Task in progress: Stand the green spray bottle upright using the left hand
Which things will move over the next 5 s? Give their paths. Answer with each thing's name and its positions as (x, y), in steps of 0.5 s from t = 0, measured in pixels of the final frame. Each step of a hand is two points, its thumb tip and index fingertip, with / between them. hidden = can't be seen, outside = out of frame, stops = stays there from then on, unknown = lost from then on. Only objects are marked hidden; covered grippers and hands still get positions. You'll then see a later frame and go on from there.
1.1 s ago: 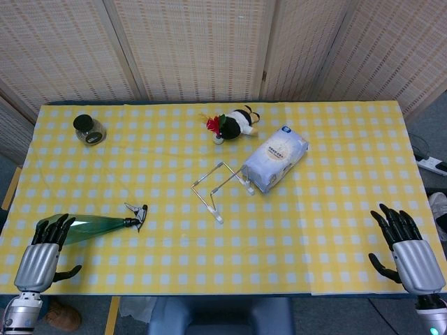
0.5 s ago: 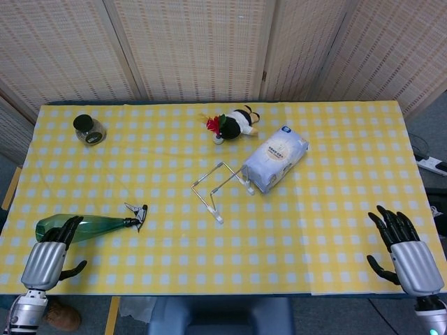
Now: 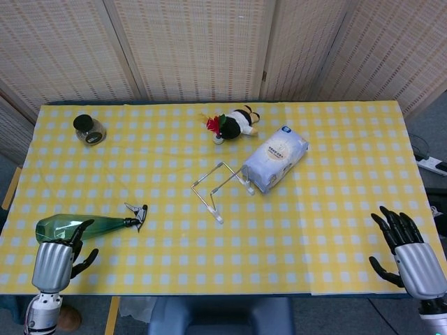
green spray bottle: (87, 226) (87, 226) (87, 226) (87, 226) (87, 226) (85, 227) (85, 224) (92, 202) (98, 182) (99, 193) (102, 195)
left hand: (96, 250)/(93, 221) (111, 250)/(111, 220) (120, 243)/(122, 216) (121, 237)/(122, 213) (123, 234)/(123, 212) (123, 231)/(123, 212) (121, 225)/(120, 208) (115, 207)/(109, 192) (94, 193)/(78, 176) (93, 195)/(75, 175) (92, 192)/(74, 173)
right hand: (370, 258)/(372, 214) (372, 254)/(375, 211) (373, 252)/(377, 209) (372, 252)/(376, 208) (374, 252)/(377, 208) (375, 252)/(379, 208) (376, 252)/(380, 208) (376, 252)/(380, 208) (372, 253)/(376, 209) stops

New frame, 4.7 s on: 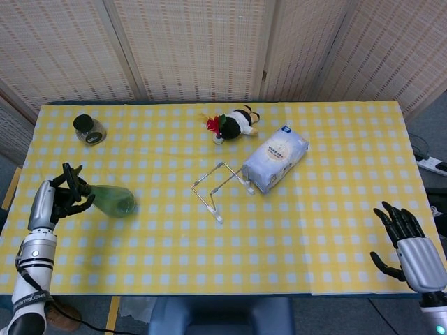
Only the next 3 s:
left hand: (94, 195)/(75, 176) (92, 191)/(73, 172) (85, 188)/(71, 171) (90, 195)/(73, 169) (91, 203)/(71, 168) (79, 215)/(56, 174) (64, 225)/(37, 181)

